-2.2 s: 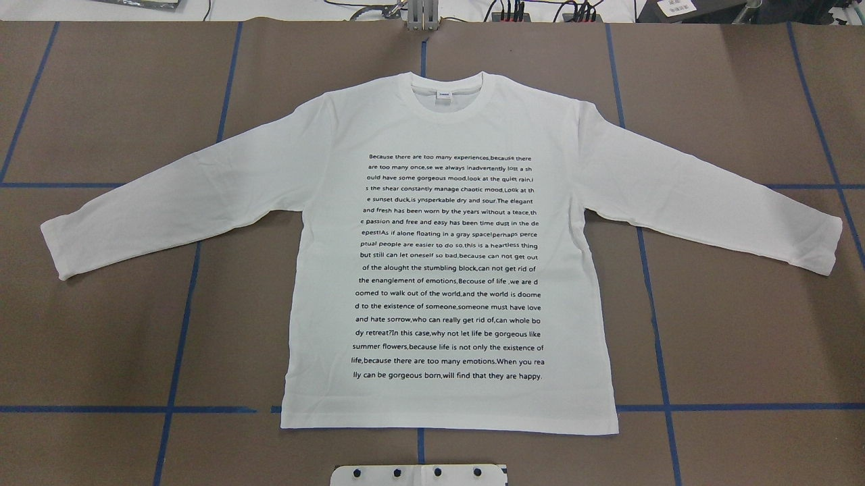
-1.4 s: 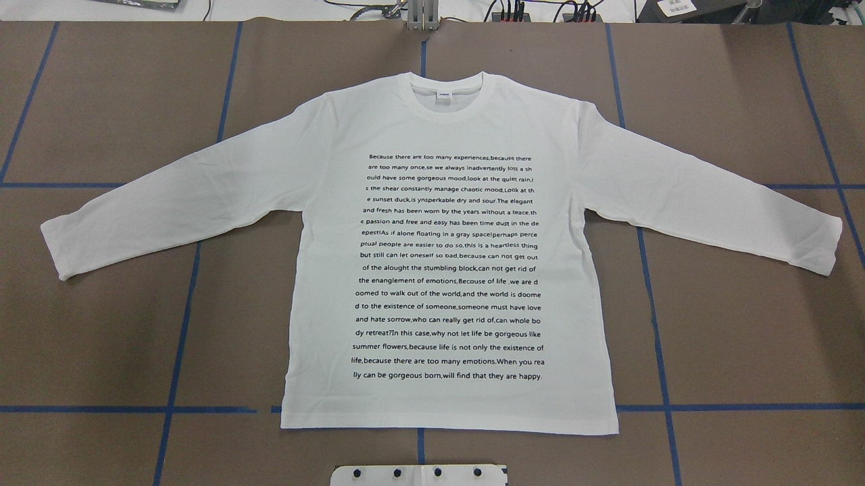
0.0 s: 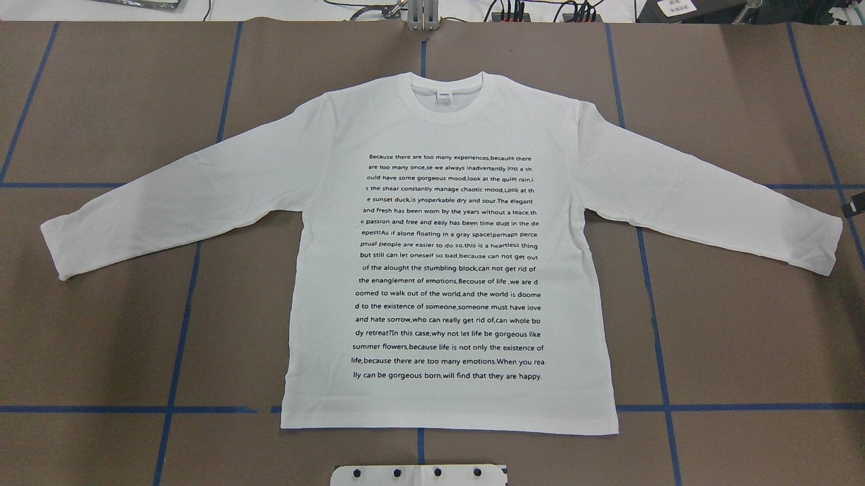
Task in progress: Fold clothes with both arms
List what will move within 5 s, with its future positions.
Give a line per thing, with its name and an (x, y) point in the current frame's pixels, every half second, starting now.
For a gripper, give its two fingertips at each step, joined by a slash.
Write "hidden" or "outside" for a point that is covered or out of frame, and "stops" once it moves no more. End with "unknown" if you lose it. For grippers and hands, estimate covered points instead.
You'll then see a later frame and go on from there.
white long-sleeved shirt: (443, 243) (443, 243) (443, 243) (443, 243) (443, 243) (443, 242) (435, 242) (424, 243) (414, 245) (408, 249) (408, 250)
robot's right gripper: (845, 213)/outside (820, 223)/(862, 216) (811, 226)/(852, 219) (815, 231)/(846, 226) (815, 231)/(833, 228) (810, 214)/(812, 213) (773, 170)/(775, 170) (640, 89)/(642, 90) (469, 49)/(472, 50) (390, 104)/(392, 104) (367, 131)/(370, 131)

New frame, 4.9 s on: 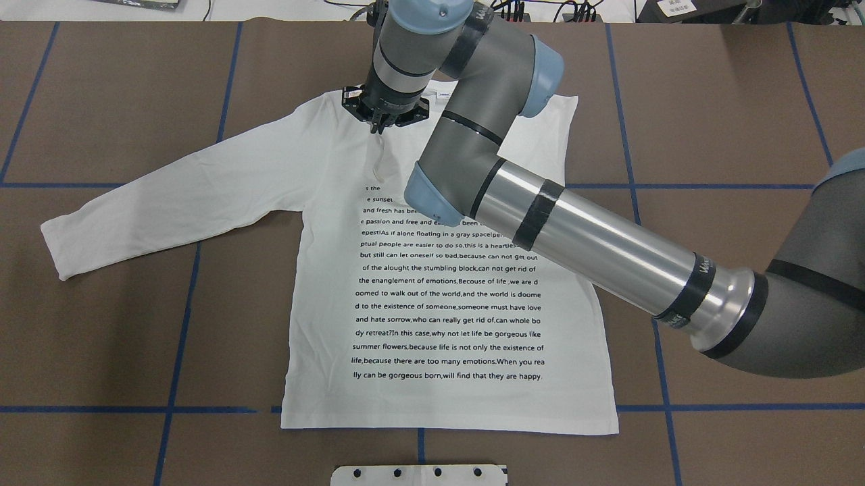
robot's left gripper: outside outside outside outside outside outside/(44, 227) (22, 250)/(68, 250) (24, 246)/(71, 246) (28, 247)/(70, 247) (42, 247)/(64, 247) (61, 240)/(62, 240)
robot's right gripper: (374, 128)/(376, 129) (329, 142)/(331, 142) (288, 152)/(324, 151) (300, 140)/(353, 139) (412, 127)/(464, 125) (555, 132)/(607, 124) (611, 144)/(662, 134) (617, 148)/(668, 138) stops

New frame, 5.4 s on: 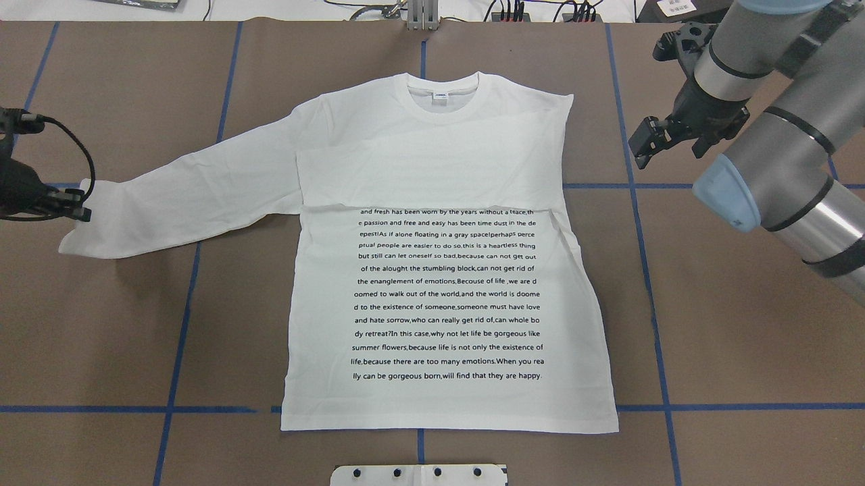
white long-sleeved shirt: (411, 250) (424, 252) (436, 254) (439, 256) stops
robot's left gripper: (84, 219)/(85, 219) (187, 145)/(188, 145) (318, 72)/(319, 71) (416, 59)/(417, 58) (455, 90)/(456, 90) (502, 103)/(503, 103) (507, 117)/(509, 117) (524, 171)/(525, 170) (524, 185)/(543, 180) (497, 185)/(551, 173) (407, 215)/(459, 207)
robot's right gripper: (639, 165)/(691, 155) (692, 201)/(747, 191) (720, 220)/(776, 211) (723, 222)/(779, 214) (717, 219)/(771, 211) (717, 216)/(771, 209) (715, 213)/(768, 205) (711, 210)/(764, 202) (705, 206)/(758, 198) (687, 200)/(740, 194) (618, 237)/(670, 238)

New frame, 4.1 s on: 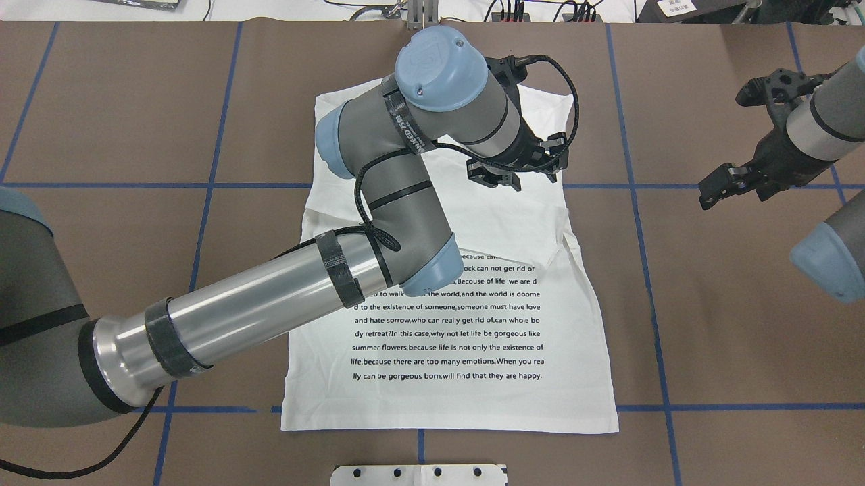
robot's left gripper: (522, 184)/(549, 178) (489, 187)/(542, 175) (391, 220)/(444, 213) (319, 246)/(377, 242) (307, 248)/(367, 244) stops
robot's right gripper: (703, 205)/(756, 197) (681, 202)/(734, 196) (607, 249)/(660, 251) (576, 352)/(631, 356) (572, 398)/(625, 401) (577, 402)/(624, 405) (576, 407)/(619, 410) (581, 408)/(615, 411) (585, 408)/(619, 411) (595, 410)/(607, 411) (599, 410)/(601, 410)

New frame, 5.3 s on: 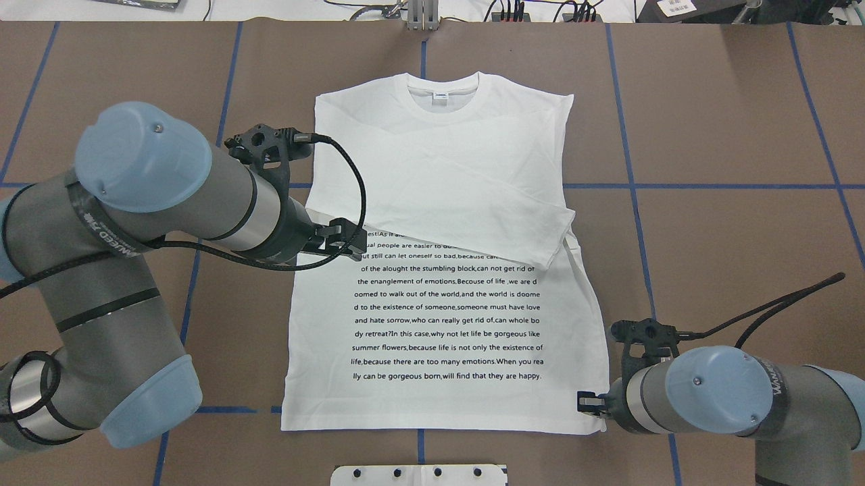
white long-sleeved shirt: (445, 259) (445, 259) (445, 259) (445, 259) (445, 259) (445, 259) (444, 260) (444, 263) (441, 272) (434, 297) (432, 290)
robot's left gripper: (299, 260)/(358, 256) (292, 348)/(349, 342) (269, 400)/(322, 394) (268, 415)/(315, 411) (276, 416)/(312, 413) (279, 416)/(309, 413) (288, 416)/(302, 414) (304, 416)/(306, 416) (293, 430)/(295, 430) (278, 467)/(280, 467) (272, 457)/(274, 457)
robot's right gripper: (598, 410)/(600, 410) (595, 408)/(596, 408) (596, 401)/(597, 401) (597, 398)/(598, 398) (598, 396)/(599, 396) (598, 395)/(599, 395) (599, 394)/(600, 395) (604, 385)/(606, 385) (617, 387)/(618, 388) (627, 432)/(628, 433) (626, 404)/(628, 405)

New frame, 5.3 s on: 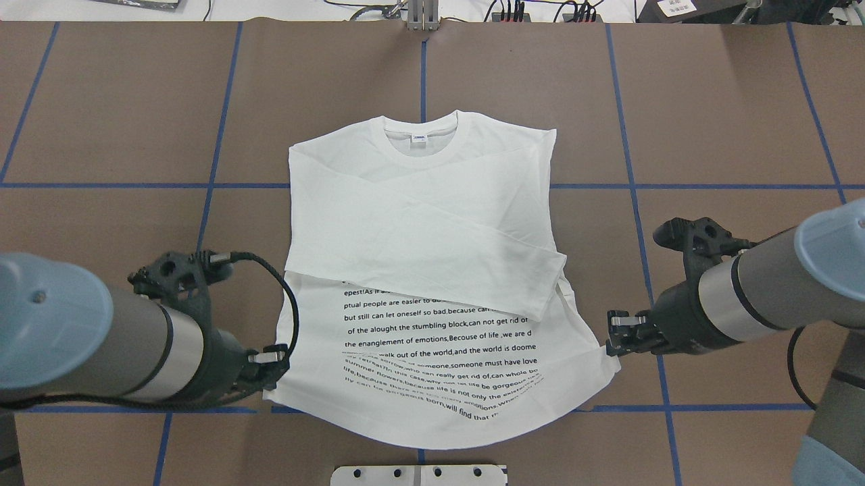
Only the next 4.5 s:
white long-sleeved shirt: (430, 285) (425, 238) (423, 222) (420, 212) (417, 204) stops
robot's left gripper: (270, 387)/(272, 386) (246, 290)/(248, 290) (259, 211)/(260, 210) (257, 162)/(258, 162) (270, 139)/(272, 138) (270, 131)/(271, 131) (277, 126)/(278, 125) (280, 124)/(281, 124) (276, 125)/(286, 121) (254, 129)/(297, 111)
robot's right gripper: (610, 350)/(611, 350) (601, 252)/(602, 252) (581, 163)/(583, 164) (570, 117)/(571, 118) (556, 103)/(558, 103) (559, 105)/(560, 105) (559, 105)/(560, 106) (552, 103)/(553, 104) (544, 102)/(556, 107) (531, 111)/(575, 125)

